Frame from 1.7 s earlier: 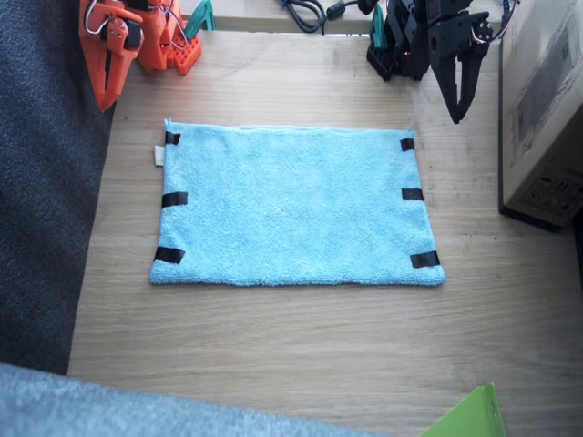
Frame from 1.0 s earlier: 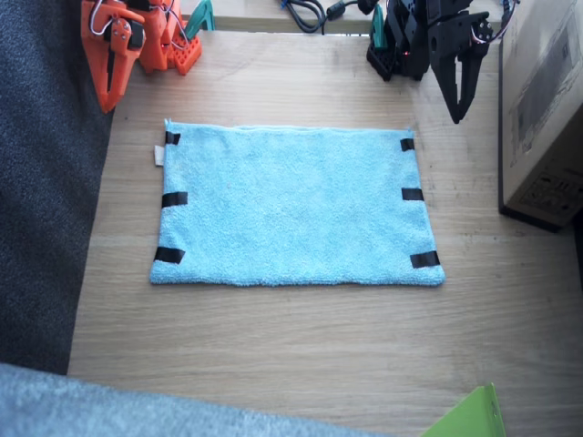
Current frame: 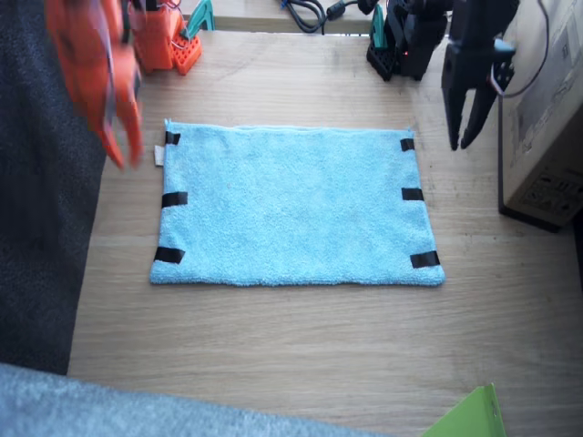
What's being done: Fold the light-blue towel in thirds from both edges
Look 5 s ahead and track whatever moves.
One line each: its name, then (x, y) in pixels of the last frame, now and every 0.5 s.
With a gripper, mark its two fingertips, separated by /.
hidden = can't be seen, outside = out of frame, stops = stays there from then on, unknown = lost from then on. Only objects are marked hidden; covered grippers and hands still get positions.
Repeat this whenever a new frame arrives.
left gripper: (121, 168)/(135, 165) (134, 174)/(151, 169) (147, 180)/(166, 174) (160, 187)/(182, 178) (160, 187)/(182, 179) (160, 187)/(182, 179) (161, 187)/(182, 179) (162, 187)/(183, 180) (166, 188)/(181, 183) (175, 186)/(183, 183) (190, 178)/(198, 174)
right gripper: (454, 150)/(463, 147) (450, 148)/(462, 146) (447, 147)/(462, 145) (444, 145)/(462, 144) (424, 157)/(448, 160) (412, 167)/(435, 170) (406, 172)/(429, 176) (404, 171)/(422, 175) (404, 171)/(415, 173) stops

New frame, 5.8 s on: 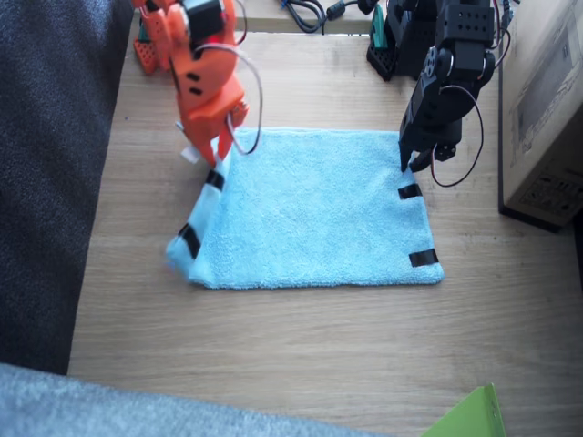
light-blue towel: (309, 209) (321, 208) (328, 208) (332, 207) (332, 207) (332, 207) (328, 206) (321, 205) (309, 204) (300, 204) (300, 205)
left gripper: (213, 166)/(221, 159) (242, 170)/(249, 161) (269, 167)/(276, 155) (292, 156)/(306, 128) (220, 195)/(248, 174) (209, 199)/(238, 181) (143, 213)/(179, 202) (121, 209)/(157, 200) (122, 207)/(159, 197) (122, 205)/(160, 195) (122, 200)/(160, 190)
right gripper: (404, 171)/(412, 171) (404, 171)/(412, 171) (404, 171)/(412, 171) (404, 171)/(412, 171) (402, 173)/(410, 171) (390, 152)/(399, 152) (380, 148)/(389, 149) (364, 140)/(372, 142) (337, 136)/(344, 141) (319, 139)/(328, 142) (340, 120)/(350, 126)

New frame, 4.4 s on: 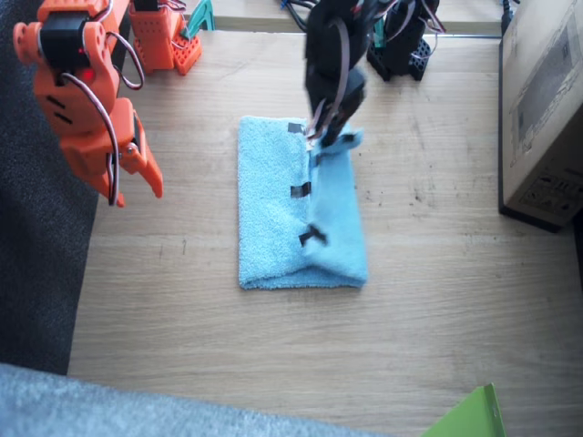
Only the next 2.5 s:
left gripper: (122, 207)/(160, 197) (122, 201)/(160, 191) (130, 165)/(148, 161) (127, 135)/(131, 135) (112, 122)/(116, 121) (103, 114)/(108, 113)
right gripper: (314, 143)/(323, 146) (336, 124)/(346, 129) (433, 100)/(440, 101) (482, 98)/(487, 96) (465, 114)/(469, 112) (455, 123)/(458, 121)

